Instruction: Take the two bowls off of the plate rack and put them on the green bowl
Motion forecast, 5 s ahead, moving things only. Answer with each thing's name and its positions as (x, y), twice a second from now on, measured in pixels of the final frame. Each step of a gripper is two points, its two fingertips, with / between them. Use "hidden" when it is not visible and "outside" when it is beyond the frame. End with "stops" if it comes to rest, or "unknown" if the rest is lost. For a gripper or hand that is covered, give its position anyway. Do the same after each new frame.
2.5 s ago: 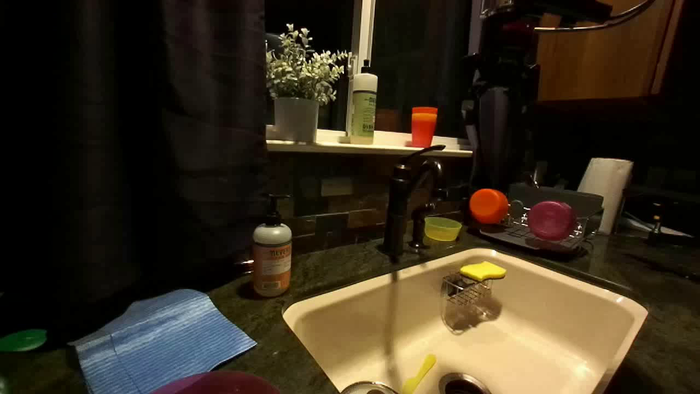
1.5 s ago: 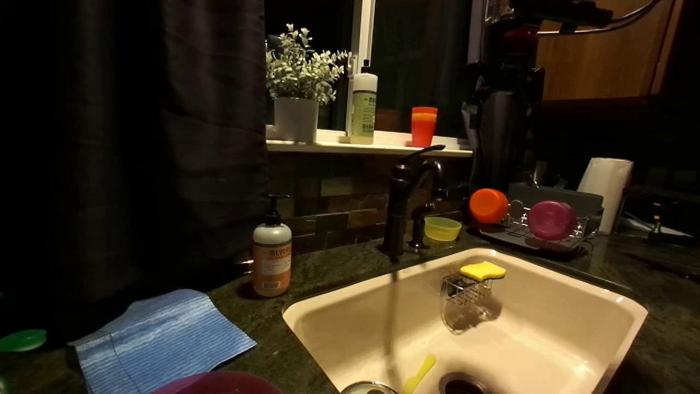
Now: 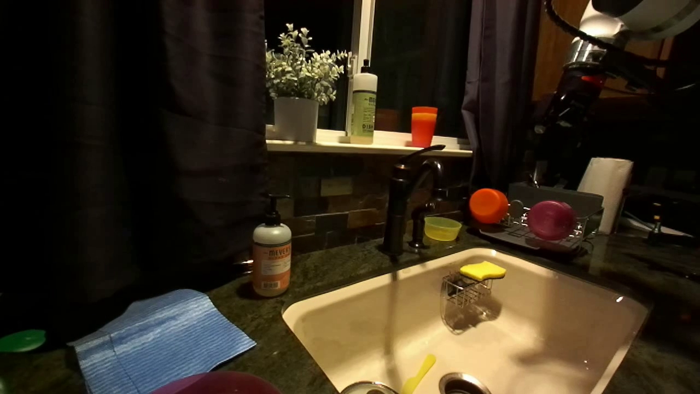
robot gripper: (528, 160)/(550, 172) (533, 165)/(555, 176) (538, 170)/(560, 181) (550, 175)/(568, 184) (561, 180)/(576, 186) (570, 185)/(581, 188) (578, 189)/(585, 190) (571, 190)/(579, 192) (560, 195)/(568, 196) (558, 204)/(567, 201) (556, 208)/(566, 204)

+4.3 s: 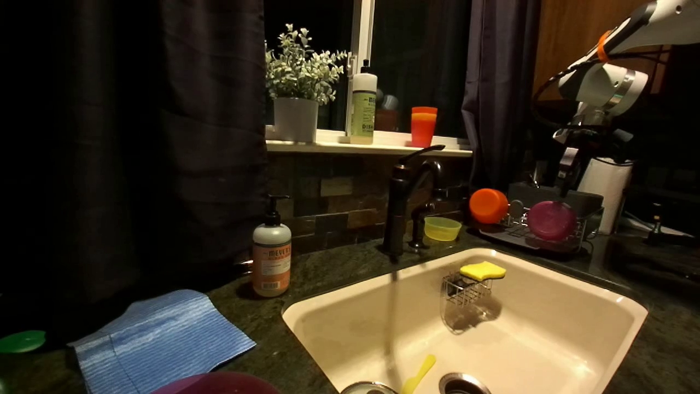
purple bowl: (551, 220) (551, 220) (551, 220) (551, 221) (550, 221) (548, 220) (541, 217) (533, 212) (529, 207) (523, 204) (510, 206)
robot gripper: (559, 202)/(568, 200) (557, 207)/(567, 203) (555, 209)/(564, 204) (552, 207)/(557, 205) (549, 208)/(553, 205) (545, 208)/(550, 206) (537, 207)/(542, 204) (529, 205)/(533, 203) (523, 201)/(528, 199) (516, 200)/(521, 198) (507, 207)/(512, 204)

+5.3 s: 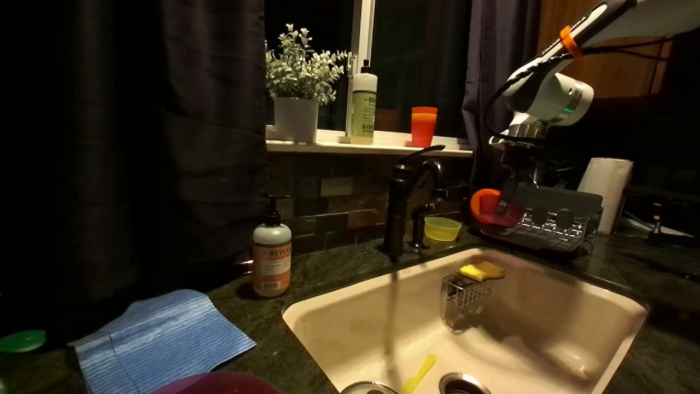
purple bowl: (501, 210) (499, 212) (487, 211) (473, 210) (460, 209) (454, 210) (451, 213) (448, 215) (445, 220) (443, 226) (443, 227)
robot gripper: (500, 214)/(504, 211) (499, 216)/(503, 213) (490, 218)/(494, 214) (480, 219)/(483, 215) (469, 221)/(472, 217) (464, 220)/(466, 216) (459, 222)/(461, 218) (453, 223)/(455, 219) (450, 225)/(452, 220) (452, 227)/(446, 221) (458, 223)/(441, 216)

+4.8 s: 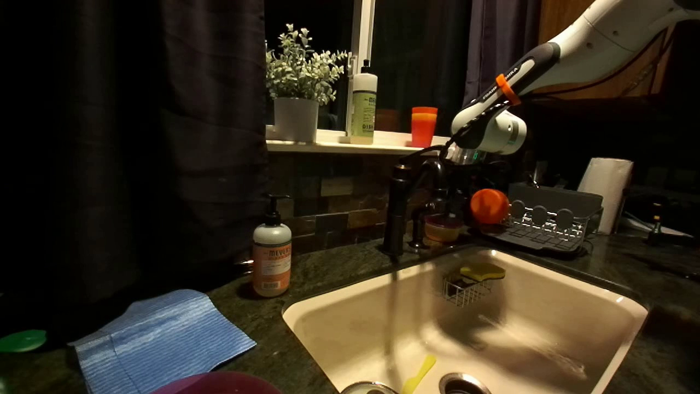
orange bowl: (489, 206) (489, 206) (489, 206) (489, 206) (489, 206) (489, 206) (489, 206) (489, 206) (489, 206) (483, 217) (465, 247)
robot gripper: (455, 227)/(441, 220) (464, 218)/(446, 211) (475, 209)/(458, 202) (504, 192)/(485, 185) (527, 181)/(510, 173) (517, 178)/(504, 172) (502, 184)/(506, 182) (495, 188)/(503, 187) (489, 193)/(499, 191) (486, 193)/(494, 193) (484, 194)/(491, 194)

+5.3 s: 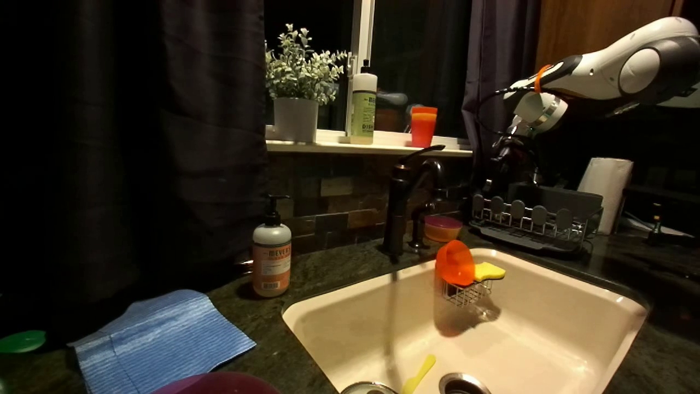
orange bowl: (455, 263) (453, 330) (457, 371) (464, 378) stops
robot gripper: (483, 195)/(489, 195) (479, 194)/(483, 194) (474, 191)/(481, 192) (484, 185)/(492, 187) (502, 191)/(510, 193) (492, 222)/(499, 217) (490, 237)/(495, 230) (493, 255)/(497, 247) (498, 294)/(497, 286) (496, 326)/(492, 317) (487, 343)/(481, 332)

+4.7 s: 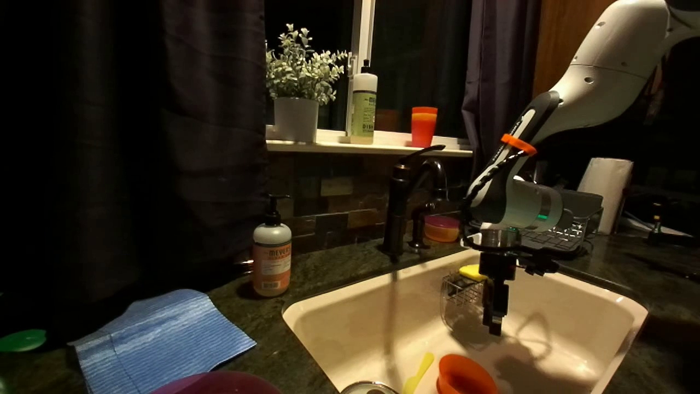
orange bowl: (466, 379) (466, 379) (466, 379) (466, 379) (463, 374) (468, 362) (482, 339) (494, 298) (493, 240) (491, 218) (474, 214)
robot gripper: (494, 334)/(489, 324) (483, 348)/(478, 336) (476, 357)/(472, 345) (469, 366)/(468, 354) (462, 359)/(464, 354) (467, 350)/(469, 345) (483, 328)/(484, 324) (498, 289)/(498, 285) (503, 232)/(504, 228) (503, 212)/(505, 209) (486, 210)/(488, 207)

